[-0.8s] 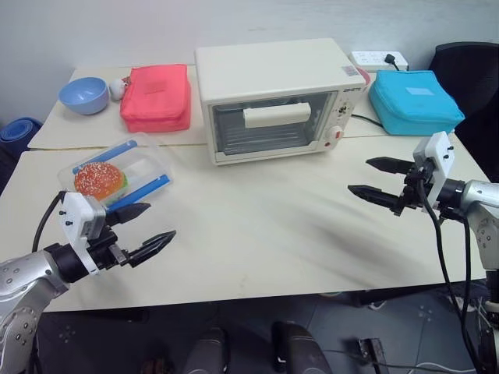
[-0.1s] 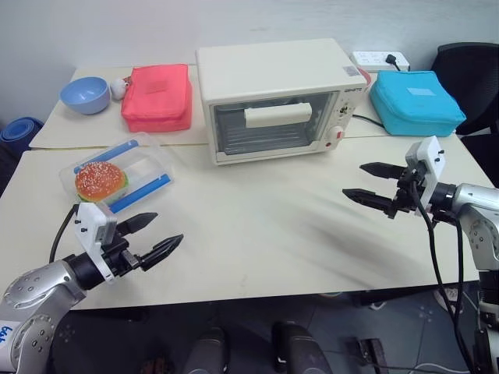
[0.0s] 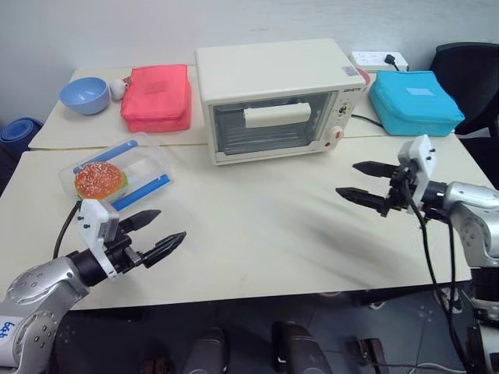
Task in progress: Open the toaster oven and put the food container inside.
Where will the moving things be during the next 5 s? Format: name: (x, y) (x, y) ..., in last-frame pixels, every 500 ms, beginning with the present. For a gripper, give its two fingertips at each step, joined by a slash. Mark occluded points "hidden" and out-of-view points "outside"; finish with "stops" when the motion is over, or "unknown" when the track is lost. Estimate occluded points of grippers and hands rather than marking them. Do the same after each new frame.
glass toaster oven door with white handle: (271, 124) (268, 124) (265, 125) (264, 131) (265, 141) (274, 158) (278, 175) (276, 182) stops
clear food container with blue clips holding a burger: (117, 178) (113, 178) (109, 179) (104, 180) (103, 181) (111, 178) (118, 176) (117, 176) (117, 175) (119, 176) (125, 181)
left gripper: (161, 211)/(186, 232) (169, 186)/(194, 210) (176, 161)/(202, 189) (176, 141)/(203, 168) (200, 127)/(209, 139) (224, 145)/(225, 149) (235, 177)/(237, 180) (184, 182)/(195, 187) (110, 182)/(123, 188) (83, 192)/(85, 196) (88, 192)/(89, 196)
right gripper: (352, 165)/(335, 189) (326, 145)/(311, 171) (300, 125)/(286, 152) (290, 127)/(275, 155) (289, 144)/(274, 170) (317, 171)/(301, 197) (349, 173)/(331, 201) (342, 160)/(327, 189) (324, 152)/(313, 183) stops

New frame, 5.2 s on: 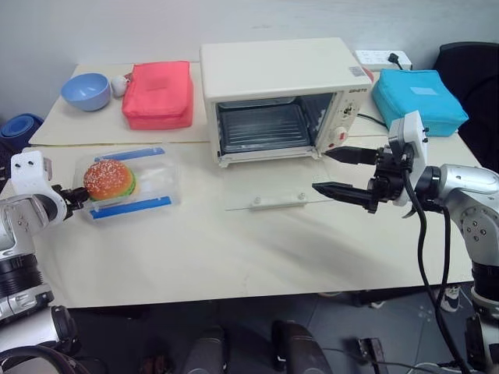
glass toaster oven door with white handle: (278, 183) (278, 183) (278, 183) (281, 182) (280, 182) (283, 182) (280, 182) (276, 182) (277, 181) (276, 179) (275, 159)
clear food container with blue clips holding a burger: (128, 182) (127, 188) (221, 186) (269, 166) (272, 169) (275, 170) (272, 155) (269, 129) (268, 124) stops
left gripper: (90, 192)/(91, 196) (89, 197)/(90, 200) (172, 173)/(172, 177) (225, 161)/(225, 164) (220, 136)/(222, 140) (217, 180)/(219, 183) (248, 188)/(249, 190) (252, 159)/(253, 162) (220, 148)/(226, 156) (165, 139)/(181, 162) (133, 131)/(156, 159)
right gripper: (324, 153)/(312, 185) (335, 158)/(322, 189) (363, 162)/(347, 190) (368, 164)/(349, 194) (370, 169)/(350, 197) (324, 199)/(317, 213) (298, 192)/(296, 194) (292, 162)/(291, 164) (295, 170)/(294, 173) (312, 185)/(310, 187) (340, 169)/(335, 175)

